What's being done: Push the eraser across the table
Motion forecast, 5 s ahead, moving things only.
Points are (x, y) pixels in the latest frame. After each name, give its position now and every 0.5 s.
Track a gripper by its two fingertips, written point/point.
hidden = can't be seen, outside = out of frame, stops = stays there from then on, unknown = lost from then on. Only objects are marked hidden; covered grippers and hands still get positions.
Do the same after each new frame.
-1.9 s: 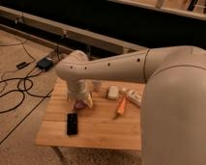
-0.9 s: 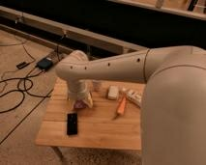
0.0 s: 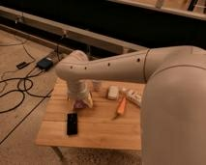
robot's right gripper: (73, 109)/(92, 107) (73, 109)/(92, 107) (73, 109)/(92, 107) (72, 111)/(92, 108) (66, 119)/(87, 115) (59, 130)/(79, 125) (52, 134)/(72, 128) (46, 133)/(66, 127) (44, 132)/(63, 126) (48, 128)/(66, 123) (54, 125)/(72, 121)

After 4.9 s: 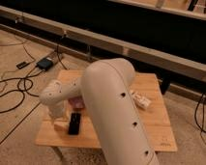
black rectangular eraser: (75, 124) (81, 125) (88, 128) (92, 130) (93, 130) (93, 130) (93, 130) (93, 130) (93, 130) (94, 130) (95, 130)
robot's right gripper: (53, 126)/(71, 122) (62, 123)/(79, 121) (70, 124)/(88, 122) (80, 124)/(97, 124) (81, 124)/(98, 123) (78, 130)/(96, 125) (76, 136)/(94, 129) (75, 139)/(93, 131) (74, 138)/(91, 131) (77, 135)/(94, 129) (81, 133)/(98, 128)

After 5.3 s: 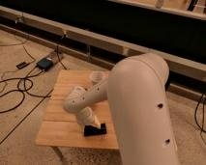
black rectangular eraser: (95, 130) (99, 130) (104, 131) (108, 131) (113, 132) (119, 133) (123, 135) (125, 136) stops
robot's right gripper: (83, 132)/(100, 128) (88, 131)/(105, 127) (92, 130)/(109, 127) (97, 129)/(114, 126) (102, 128)/(119, 126) (108, 128)/(125, 127) (115, 127)/(132, 125) (115, 126)/(132, 124) (109, 125)/(126, 123) stops

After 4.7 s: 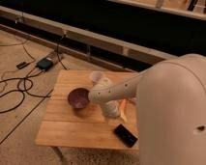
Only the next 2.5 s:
black rectangular eraser: (125, 136) (125, 136) (126, 136) (128, 137) (131, 137) (135, 136)
robot's right gripper: (109, 125)/(126, 123) (110, 128)/(127, 125) (110, 132)/(127, 129) (115, 135)/(133, 132) (121, 134)/(138, 131) (129, 129)/(145, 126)

